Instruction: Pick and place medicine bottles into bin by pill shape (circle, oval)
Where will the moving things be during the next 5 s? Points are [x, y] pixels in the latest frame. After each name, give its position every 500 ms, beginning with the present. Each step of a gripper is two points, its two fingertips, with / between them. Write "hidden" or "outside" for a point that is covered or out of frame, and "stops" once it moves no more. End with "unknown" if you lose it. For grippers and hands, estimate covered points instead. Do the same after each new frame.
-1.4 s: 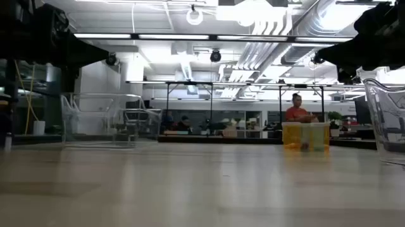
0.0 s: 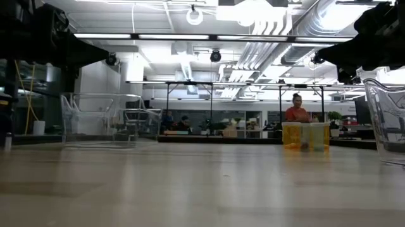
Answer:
robot's left gripper: [110, 56]/[110, 55] [110, 56]/[110, 55] [110, 55]/[110, 55] [110, 56]/[110, 55] [110, 56]/[110, 55] [110, 55]/[110, 55] [110, 55]/[110, 55] [110, 55]/[110, 55] [110, 55]/[110, 55] [110, 55]/[110, 55] [109, 22]/[108, 20]

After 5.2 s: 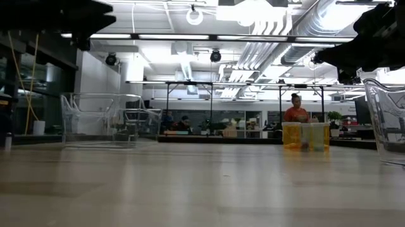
robot's left gripper: [117, 17]/[115, 9] [132, 8]/outside [45, 39]/outside outside outside outside outside outside outside [61, 60]/[60, 52] [175, 24]/[176, 17]

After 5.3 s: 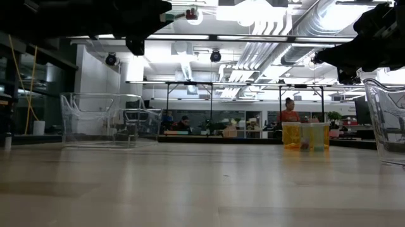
pale green translucent pill bottle: [178, 15] [172, 23] [142, 67] [132, 107] [132, 127] [132, 131] stops
robot's left gripper: [179, 18]/[179, 11] [180, 22]/[179, 15] [138, 57]/[141, 56] [135, 103]/[137, 103] [135, 121]/[136, 121] [134, 119]/[135, 120] [148, 79]/[154, 77] [160, 26]/[162, 16] [149, 24]/[148, 13] [148, 21]/[147, 10] [148, 19]/[147, 8]
robot's right gripper: [317, 58]/[317, 58] [317, 58]/[317, 58] [317, 58]/[317, 58] [317, 58]/[317, 58] [317, 58]/[317, 58] [317, 58]/[317, 58] [317, 58]/[317, 58] [317, 58]/[317, 58] [317, 58]/[317, 58] [316, 46]/[316, 46] [305, 51]/[304, 58]

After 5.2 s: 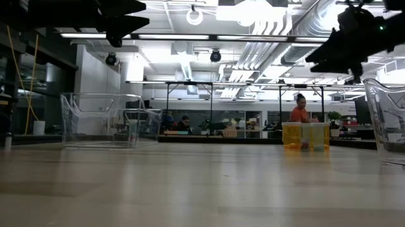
wide orange pill bottle: [291, 136] [291, 136] [291, 136] [291, 136] [283, 136] [282, 136] [282, 136] [282, 136] [282, 136] [281, 135] [234, 86]
wide orange pill bottle: [320, 136] [320, 136] [320, 136] [320, 136] [336, 140] stops
robot's right gripper: [306, 63]/[312, 71] [321, 98]/[332, 98] [316, 117]/[326, 118] [313, 121]/[324, 124] [314, 124]/[325, 125] [289, 101]/[298, 105] [274, 112]/[282, 115] [274, 119]/[283, 120] [274, 126]/[283, 126] [275, 125]/[281, 125] [232, 72]/[236, 78]

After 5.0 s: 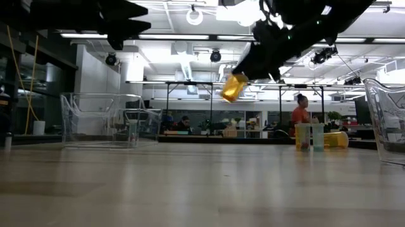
wide orange pill bottle: [234, 86] [211, 55] [210, 54] [209, 54] [209, 54] [175, 61] [149, 51] [134, 77] [127, 106] [126, 118] [127, 126]
robot's left gripper: [151, 24]/[150, 13] [174, 48]/[177, 39] [200, 64]/[203, 54] [211, 62]/[214, 53] [211, 61]/[213, 55] [175, 64]/[178, 60] [144, 52]/[148, 47] [132, 79]/[139, 75] [122, 111]/[130, 109] [123, 122]/[132, 120] [129, 111]/[139, 108]
robot's right gripper: [232, 72]/[236, 78] [216, 41]/[218, 50] [214, 40]/[215, 49] [214, 38]/[215, 49] [213, 36]/[214, 48] [225, 33]/[229, 42] [237, 41]/[240, 50] [237, 42]/[240, 52] stops

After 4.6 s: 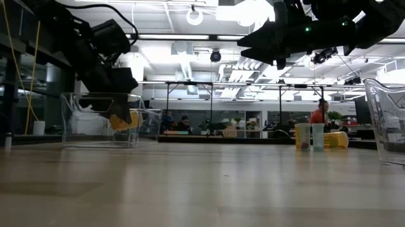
wide orange pill bottle: [126, 120] [127, 127] [129, 135] stops
clear bottle with red pills: [305, 137] [305, 137] [305, 137] [305, 137] [305, 137] [305, 137] [305, 137] [306, 137] [306, 137] [298, 131] [231, 80]
robot's left gripper: [123, 121]/[133, 120] [134, 100]/[144, 97] [153, 19]/[154, 7] [153, 22]/[153, 10] [153, 22]/[153, 10] [153, 22]/[153, 10] [153, 22]/[153, 10] [153, 22]/[153, 10] [153, 22]/[153, 10] [153, 22]/[153, 10] [154, 32]/[155, 21]
robot's right gripper: [237, 44]/[240, 54] [237, 44]/[240, 54] [237, 45]/[240, 54] [237, 47]/[241, 57] [269, 100]/[278, 101] [293, 113]/[304, 110] [297, 129]/[307, 124] [299, 129]/[306, 126] [300, 130]/[307, 128] [300, 127]/[304, 126] [226, 74]/[228, 75]

